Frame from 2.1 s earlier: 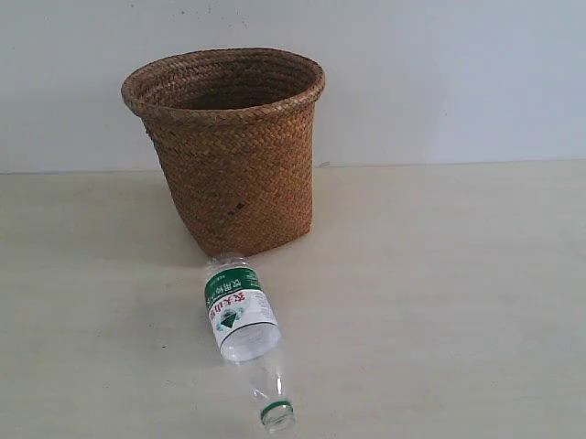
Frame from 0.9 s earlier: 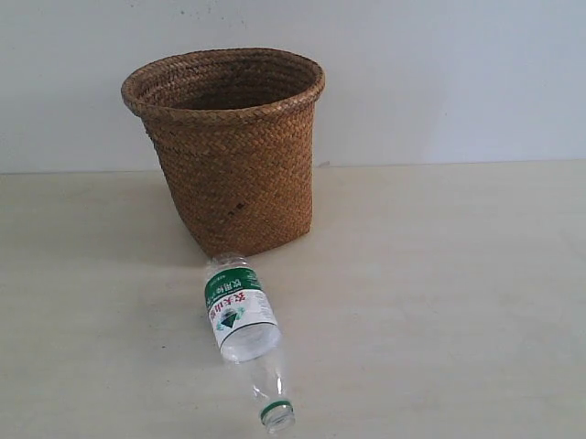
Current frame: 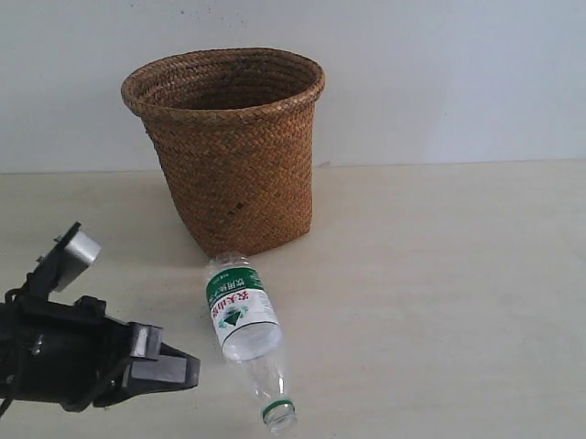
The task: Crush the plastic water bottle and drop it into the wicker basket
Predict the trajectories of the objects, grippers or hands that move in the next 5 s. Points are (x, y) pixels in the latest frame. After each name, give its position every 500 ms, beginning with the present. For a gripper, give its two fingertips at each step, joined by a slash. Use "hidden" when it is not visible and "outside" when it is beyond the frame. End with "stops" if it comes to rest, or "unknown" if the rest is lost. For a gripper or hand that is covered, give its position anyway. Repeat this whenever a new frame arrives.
clear plastic water bottle: (248, 334) (248, 334) (248, 334) (248, 334) (248, 334) (250, 333) (252, 330) (253, 328) (250, 327) (225, 333) (200, 339)
robot's left gripper: (189, 375)/(192, 374) (229, 406)/(232, 406) (234, 429)/(274, 417) (260, 428)/(298, 411) (254, 426)/(294, 409) (251, 426)/(289, 404) outside/(309, 420) (277, 425)/(316, 407) outside/(303, 434) outside (92, 416)/outside

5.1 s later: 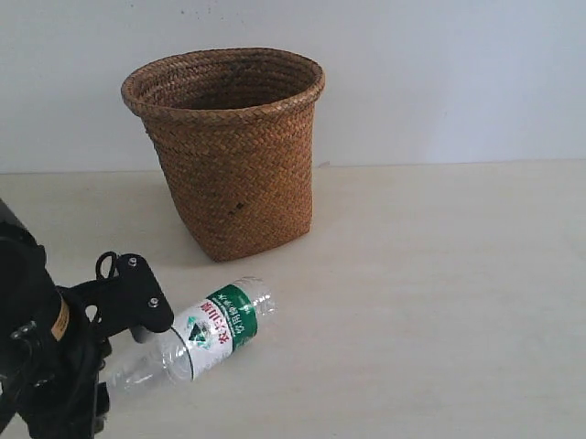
clear plastic water bottle: (195, 340) (219, 359) (239, 360) (253, 343) (255, 309) (257, 315) (262, 319) (268, 324) stops
robot's left gripper: (78, 391)/(89, 428) (88, 345)/(76, 386) (157, 324)/(141, 361) (151, 325)/(134, 373) (175, 315)/(164, 369) (160, 295)/(156, 346) (167, 315)/(162, 366) (164, 294)/(161, 344) (170, 291)/(168, 340) (183, 307)/(180, 356) (185, 312)/(181, 354)

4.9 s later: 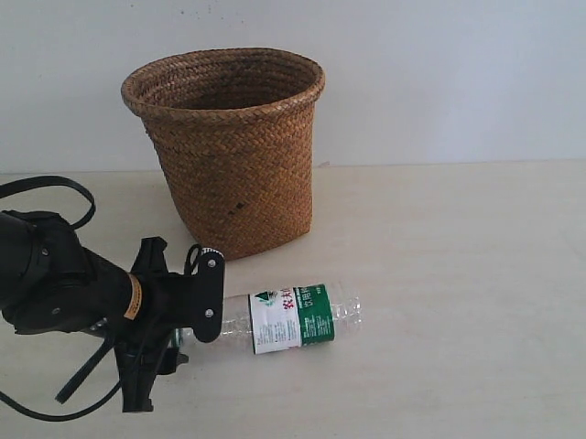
clear plastic water bottle: (268, 322) (269, 323) (271, 324) (273, 323) (273, 323) (275, 321) (279, 319) stops
robot's left gripper: (185, 309)/(181, 358) (185, 316)/(182, 349) (189, 314)/(186, 347) (189, 313)/(186, 346) (189, 313)/(186, 346) (192, 311)/(189, 344) (196, 308)/(194, 341) stops
robot's right gripper: outside outside outside outside outside (442, 139)/(442, 139) (357, 229)/(357, 229) (309, 256)/(309, 256) (321, 289)/(321, 289) (330, 309)/(330, 309) (329, 320)/(329, 320)

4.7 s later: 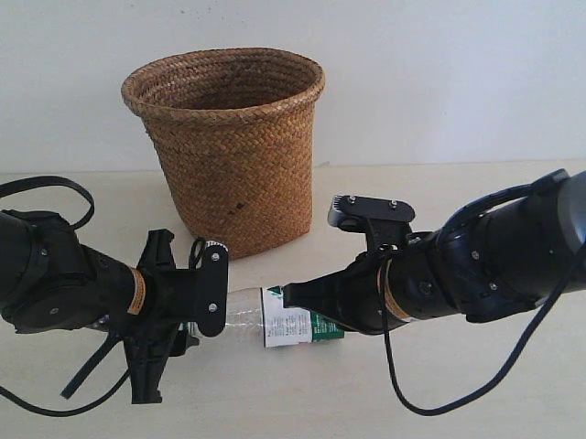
robot's right gripper: (330, 313)/(330, 313) (329, 320)/(329, 320) (329, 347)/(329, 347) (322, 302)/(322, 302) (313, 280)/(313, 280) (284, 291)/(284, 291) (293, 312)/(293, 312) (294, 313)/(294, 313) (290, 309)/(290, 309) (280, 258)/(281, 258) (311, 194)/(311, 194)

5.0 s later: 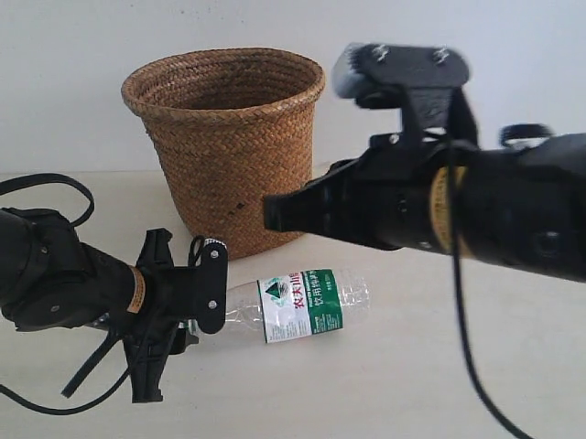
clear plastic water bottle: (277, 310) (276, 296) (297, 320) (306, 335) (310, 343) (312, 349) (312, 350) (313, 339) (314, 341) (304, 329) (279, 295)
robot's left gripper: (194, 307)/(192, 339) (192, 290)/(190, 322) (205, 305)/(202, 338) (216, 328)/(213, 361) (203, 348)/(202, 353) (221, 325)/(215, 365) (213, 310)/(208, 365) (224, 311)/(221, 364) (227, 319)/(223, 363) (221, 317)/(217, 350) (164, 264)/(163, 301)
robot's right gripper: (311, 194)/(311, 194) (471, 227)/(472, 227) (517, 291)/(517, 291) (516, 293)/(516, 293) outside outside stops

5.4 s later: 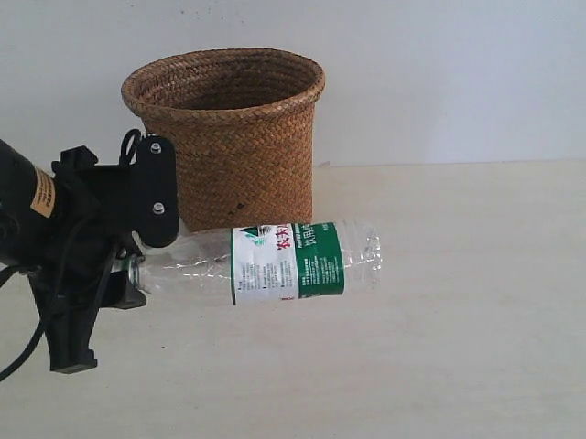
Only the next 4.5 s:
clear plastic water bottle: (255, 264) (244, 207) (231, 138) (225, 108) (224, 106) (242, 98) (282, 56) hidden hidden hidden
robot's left gripper: (133, 259)/(133, 298) (109, 232)/(111, 270) (94, 44)/(105, 85) (123, 253)/(121, 291) (121, 155)/(125, 190) outside/(110, 22) outside/(129, 22) (23, 33)/(73, 120) (108, 171)/(153, 238) (125, 286)/(129, 289)

